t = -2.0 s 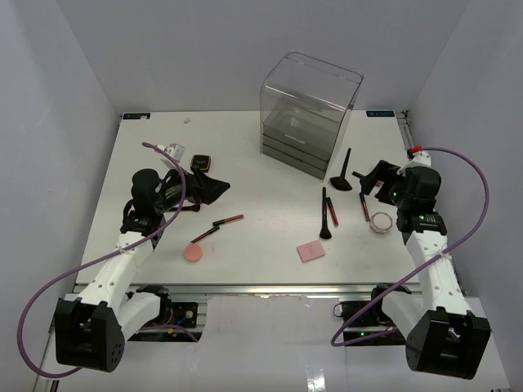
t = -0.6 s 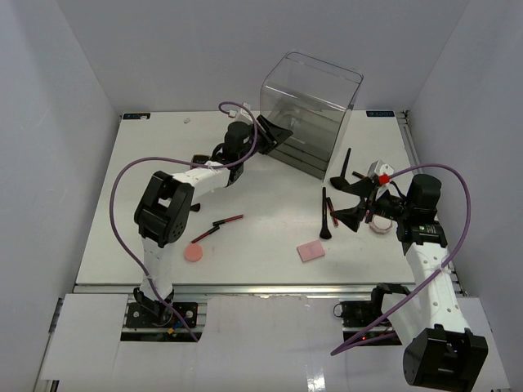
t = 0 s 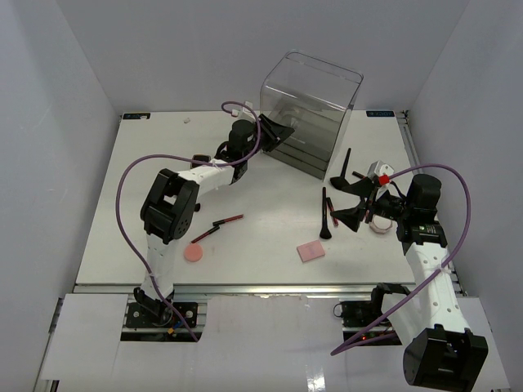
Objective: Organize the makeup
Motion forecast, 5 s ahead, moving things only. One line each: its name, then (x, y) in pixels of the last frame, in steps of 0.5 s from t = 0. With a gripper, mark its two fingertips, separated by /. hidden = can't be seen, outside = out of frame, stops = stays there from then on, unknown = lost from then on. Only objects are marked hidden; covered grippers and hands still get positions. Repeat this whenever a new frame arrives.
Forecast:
robot's left gripper: (289, 134)/(293, 130) (284, 141)/(288, 138) (284, 142)/(288, 138) (286, 140)/(290, 136) (289, 137)/(291, 135) (289, 139)/(289, 138) (285, 135)/(286, 134) (285, 133)/(285, 133) (285, 123)/(285, 123) stops
robot's right gripper: (330, 211)/(341, 189) (330, 211)/(342, 189) (330, 211)/(341, 189) (330, 211)/(341, 189) (330, 212)/(341, 190) (330, 213)/(340, 190) (332, 193)/(345, 178) (330, 162)/(342, 156) (325, 149)/(335, 145) (325, 137)/(332, 135) (326, 134)/(327, 133)

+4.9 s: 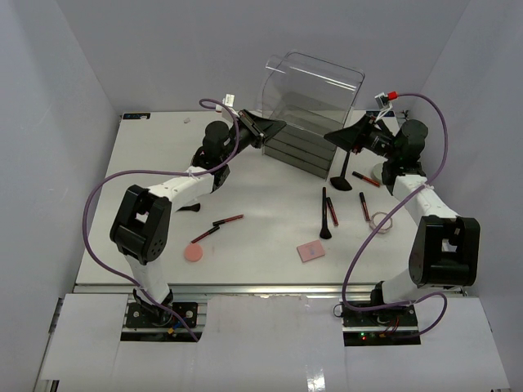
round pink puff: (193, 252) (193, 252) (193, 252) (193, 252) (193, 252) (193, 252) (193, 252) (197, 250) (217, 229) (253, 175) (287, 146)
robot's left gripper: (285, 123)/(285, 123) (280, 131)/(284, 122) (251, 156)/(259, 149) (205, 219)/(220, 207) (189, 249)/(207, 234) (186, 256)/(207, 240) (186, 262)/(205, 245) (190, 258)/(203, 246) (208, 242)/(221, 232) (249, 182)/(257, 175) (285, 147)/(293, 145)

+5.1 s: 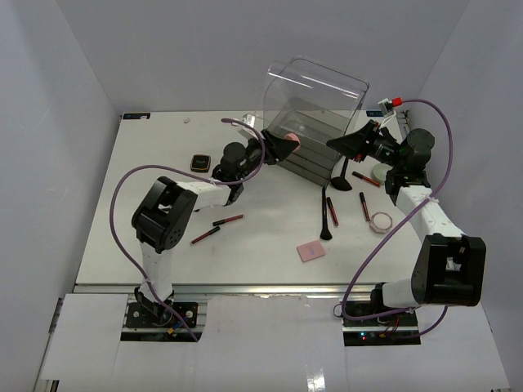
round pink puff: (292, 142) (293, 132) (296, 123) (296, 122) (297, 123) hidden (308, 145) stops
robot's left gripper: (289, 143)/(297, 142) (291, 134)/(301, 135) (292, 126)/(304, 127) (291, 126)/(304, 126) (291, 127)/(305, 127) (290, 130)/(310, 131) (283, 140)/(303, 141) (247, 152)/(269, 153) (193, 158)/(215, 155) (190, 160)/(212, 159) (189, 164)/(211, 165)

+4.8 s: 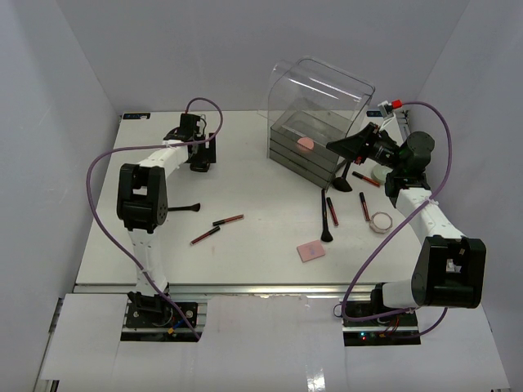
black square compact: (200, 163) (201, 163) (210, 167) (259, 157) (293, 144) (305, 133) (306, 125) (310, 126) (318, 129) (326, 133) (326, 133)
robot's left gripper: (188, 161)/(211, 161) (191, 165)/(209, 165) (200, 172)/(217, 170) (256, 160)/(269, 162) (294, 148)/(307, 150) (301, 134)/(314, 136) (300, 125)/(316, 127) (297, 128)/(318, 129) (288, 145)/(309, 148) (274, 140)/(293, 145) (278, 128)/(296, 134)

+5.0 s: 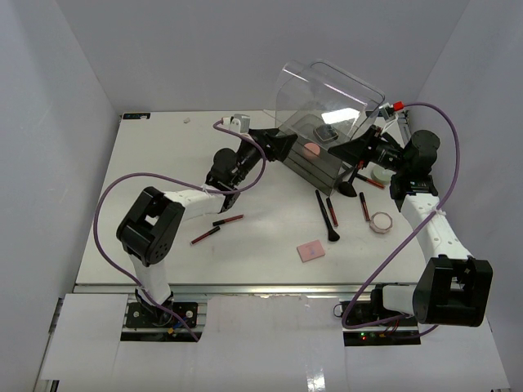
pink rectangular palette: (311, 251) (311, 251) (311, 251) (311, 251) (311, 251) (311, 251) (312, 251) (312, 252) hidden (319, 147) (323, 142)
robot's left gripper: (278, 129)/(295, 135) (280, 129)/(297, 134) (282, 126)/(299, 131) (283, 125)/(299, 130) (285, 120)/(300, 126) (284, 120)/(300, 125) (284, 119)/(300, 124) (285, 118)/(300, 122) (286, 111)/(301, 116) (286, 104)/(302, 108) (287, 103)/(303, 107)
robot's right gripper: (328, 148)/(329, 148) (327, 151)/(329, 149) (325, 164)/(333, 155) (320, 207)/(324, 183) (316, 255)/(310, 228) (316, 259)/(307, 234) (315, 263)/(307, 242) (309, 248)/(304, 233) (303, 189)/(306, 173) (314, 164)/(319, 150) (319, 153)/(324, 141)

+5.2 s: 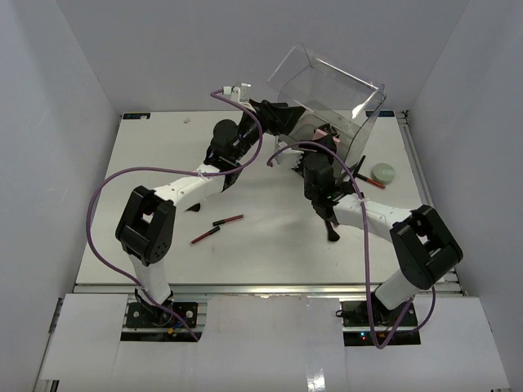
pink rectangular palette: (326, 139) (325, 142) (337, 152) stops
robot's right gripper: (323, 148)/(328, 136) (320, 151)/(329, 131) (311, 170)/(317, 144) (320, 239)/(315, 211) (371, 228)/(387, 209) (379, 181)/(401, 177) (374, 163)/(397, 165) (372, 167)/(395, 171) (372, 168)/(396, 171) (373, 169)/(397, 171) (376, 167)/(400, 168)

